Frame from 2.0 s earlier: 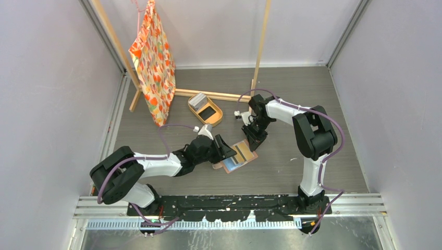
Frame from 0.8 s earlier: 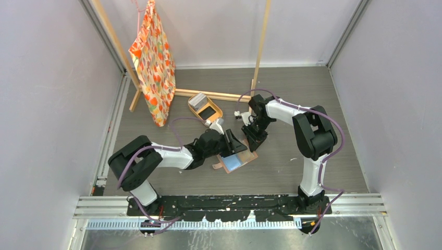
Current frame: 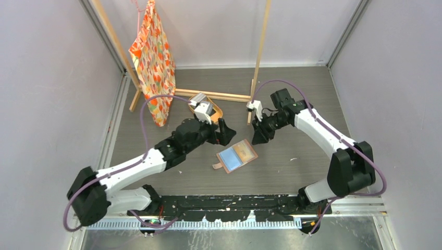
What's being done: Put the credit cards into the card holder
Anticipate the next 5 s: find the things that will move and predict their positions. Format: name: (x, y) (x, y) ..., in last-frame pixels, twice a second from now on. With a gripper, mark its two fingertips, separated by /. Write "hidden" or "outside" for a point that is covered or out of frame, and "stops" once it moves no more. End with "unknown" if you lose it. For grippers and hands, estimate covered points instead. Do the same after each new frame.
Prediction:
robot's left gripper: (218, 127)/(235, 131) (198, 91)/(217, 99) (202, 78)/(216, 92) (196, 93)/(207, 106) (197, 93)/(205, 102) (195, 95)/(203, 105) (195, 95)/(201, 103) (197, 96)/(201, 101) (198, 98)/(200, 99) stops
robot's right gripper: (252, 143)/(253, 140) (255, 149)/(255, 146) (271, 141)/(272, 138) (274, 142)/(275, 139) stops

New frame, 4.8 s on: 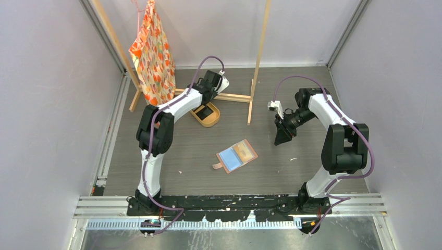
silver credit card: hidden hidden hidden (213, 108) (229, 122) (242, 130) (245, 129) (247, 130) (248, 138) (247, 145) (247, 145)
robot's left gripper: (200, 98)/(200, 99) (202, 96)/(202, 97) (205, 94)/(205, 94) (215, 105)/(215, 105) (232, 122)/(232, 122) (239, 126)/(239, 126) (242, 123)/(243, 123) (241, 124)/(244, 124) (229, 135)/(235, 141) (237, 145)/(240, 147) (244, 145)/(244, 145)
robot's right gripper: (275, 144)/(275, 141) (275, 144)/(275, 141) (273, 143)/(274, 140) (269, 137)/(270, 135) (263, 131)/(264, 129) (251, 131)/(252, 131) (248, 129)/(249, 129) (250, 130)/(250, 130) (247, 141)/(247, 141) (247, 146)/(247, 146) (247, 147)/(247, 146)

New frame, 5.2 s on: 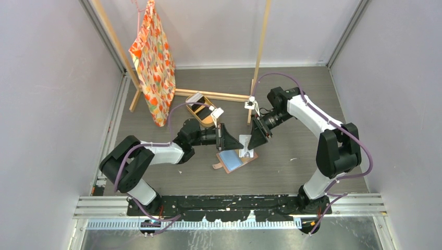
silver credit card: (247, 146) (233, 156) stops
robot's left gripper: (243, 146)/(243, 146) (230, 155)/(230, 155) (227, 156)/(227, 156) (228, 161)/(228, 161) stops

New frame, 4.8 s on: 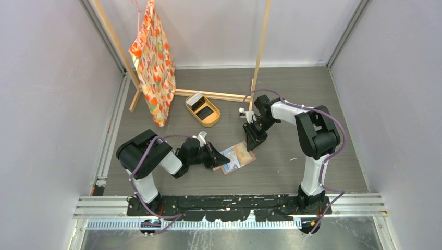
silver credit card: (231, 159) (232, 159) (233, 159) (233, 158) (234, 157) (236, 157) (236, 157) (236, 157) (237, 157) (240, 155) (244, 152)
robot's left gripper: (229, 161)/(230, 160) (230, 161)/(230, 160) (230, 158)/(231, 158) (231, 158)/(232, 158) (232, 158)/(232, 158) (233, 158)/(236, 156) (231, 160)/(235, 156) (229, 161)/(232, 159) (230, 161)/(232, 160) (234, 159)/(235, 158) (238, 156)/(239, 155)

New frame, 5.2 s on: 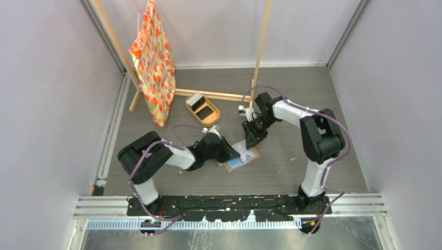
silver credit card: (244, 151) (244, 151) (244, 152) (244, 152) (245, 151) (249, 148) (249, 148) (249, 148) (249, 148) (250, 145) (250, 144)
robot's left gripper: (238, 155)/(239, 154) (235, 152)/(238, 150) (226, 157)/(227, 157) (225, 157)/(226, 157) (225, 157)/(225, 157) (225, 157)/(225, 157) (227, 150)/(231, 148) (234, 152)/(235, 152) stops
robot's right gripper: (247, 148)/(251, 146) (247, 145)/(249, 143) (237, 154)/(237, 154) (233, 158)/(233, 158) (238, 156)/(238, 156) (242, 152)/(242, 152) (241, 149)/(241, 149) (239, 151)/(240, 151) (238, 150)/(239, 150) (239, 143)/(239, 143) (240, 151)/(241, 151)

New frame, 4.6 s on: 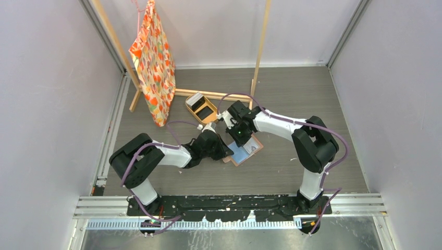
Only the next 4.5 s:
brown card holder with blue sleeves: (243, 150) (243, 149) (244, 149) (244, 147) (244, 147) (240, 149) (236, 151) stops
silver credit card: (250, 144) (250, 144) (250, 143) (249, 142) (249, 142) (246, 144) (242, 147) stops
robot's left gripper: (232, 153)/(233, 152) (232, 153)/(233, 152) (232, 153)/(233, 152) (234, 149)/(236, 148) (214, 138)/(228, 137) (225, 143)/(230, 142) (227, 145)/(229, 144) (230, 149)/(231, 149) (232, 151)/(232, 151) (236, 151)/(236, 151)
robot's right gripper: (239, 146)/(239, 146) (242, 150)/(242, 150) (245, 147)/(245, 147) (251, 132)/(259, 125) (256, 136)/(258, 135) (256, 141)/(257, 141) (250, 149)/(250, 149) stops

